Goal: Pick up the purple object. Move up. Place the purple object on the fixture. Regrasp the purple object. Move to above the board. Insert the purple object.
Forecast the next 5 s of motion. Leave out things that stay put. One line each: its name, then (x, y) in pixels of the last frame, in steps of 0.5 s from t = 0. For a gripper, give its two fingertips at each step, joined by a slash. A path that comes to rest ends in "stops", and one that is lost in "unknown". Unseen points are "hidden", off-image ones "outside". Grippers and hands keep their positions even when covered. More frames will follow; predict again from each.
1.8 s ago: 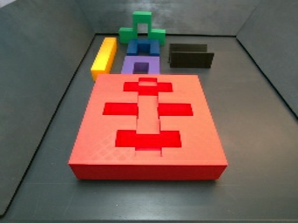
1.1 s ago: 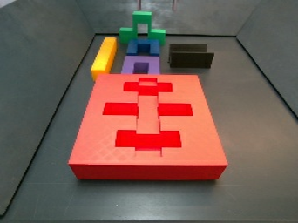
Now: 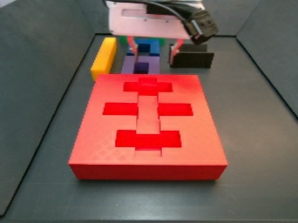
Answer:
purple U-shaped block: (141, 68) (141, 68) (141, 68) (141, 68) (141, 68) (141, 68) (140, 68) (140, 67) (142, 68) (142, 68) (143, 54)
gripper: (169, 62)/(137, 60) (172, 63)/(140, 62) (172, 70)/(140, 70) (175, 74)/(143, 74) (173, 76)/(142, 76) (170, 78)/(139, 77) (168, 79)/(138, 78) (160, 77)/(146, 77) (162, 78)/(148, 78) (163, 78)/(149, 78) (165, 63)/(150, 63)

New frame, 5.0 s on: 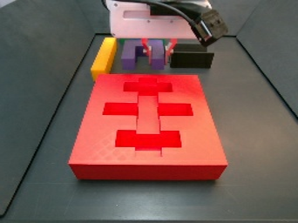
purple U-shaped block: (143, 54) (160, 44) (180, 27) (197, 10) (204, 5) (207, 10) (205, 25) (201, 38) (198, 43) (196, 47) (196, 49)
gripper: (165, 63)/(150, 63) (176, 54)/(161, 55) (207, 27)/(190, 28) (224, 4)/(206, 5) outside outside (230, 18)/(215, 19) (222, 34)/(208, 34) (219, 38)/(206, 39) (216, 43)/(203, 43) (225, 43)/(195, 43)

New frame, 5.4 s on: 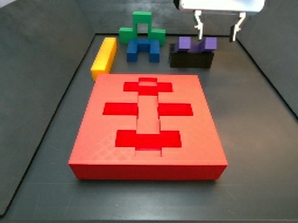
gripper: (232, 40)/(201, 39) (238, 46)/(206, 46) (246, 48)/(211, 50) (251, 26)/(215, 29) (252, 18)/(216, 20) (247, 23)/(211, 24) (239, 26)/(205, 30) (233, 38)/(200, 40) (223, 53)/(194, 48) (224, 46)/(196, 39) (222, 46)/(194, 43)

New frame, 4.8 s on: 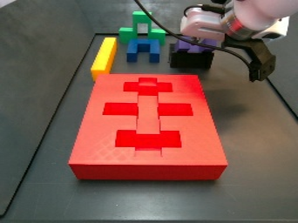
purple U-shaped block: (196, 49) (196, 49) (195, 49) (195, 47) (194, 44) (196, 38) (197, 31) hidden hidden hidden (135, 2)
gripper: (222, 46)/(194, 42) (223, 45)/(194, 43) (224, 46)/(195, 43) (215, 46)/(202, 44) (214, 44)/(201, 42) (216, 41)/(203, 40) (226, 6)/(211, 4) outside outside outside outside

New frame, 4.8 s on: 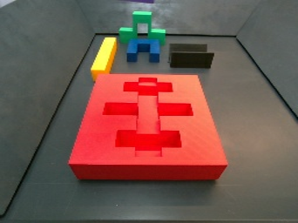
purple U-shaped block: (133, 0) (138, 3) (144, 6) (142, 49) (145, 96) (150, 115) (148, 115) (147, 111) (146, 105) (147, 101) (156, 106)
gripper: outside outside outside (194, 13)/(158, 16) (189, 70)/(156, 74) (191, 94)/(160, 98) (190, 90)/(160, 94) (184, 90)/(155, 94) (186, 76)/(156, 80) (187, 76)/(156, 80) (200, 83)/(167, 87)

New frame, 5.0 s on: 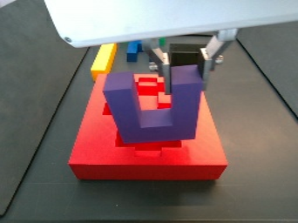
purple U-shaped block: (156, 106) (165, 102) (159, 101) (153, 99) (158, 112) (153, 111) (151, 111) (152, 114) (152, 116) (149, 116) (147, 130)
gripper: (200, 83)/(167, 87) (210, 83)/(177, 85) (204, 80)/(172, 82) (198, 83)/(167, 82) (199, 95)/(171, 95) (192, 94)/(164, 94) (191, 96)/(163, 96) (193, 100)/(166, 100) (192, 100)/(165, 100) (188, 101)/(161, 100) (184, 117)/(158, 117)

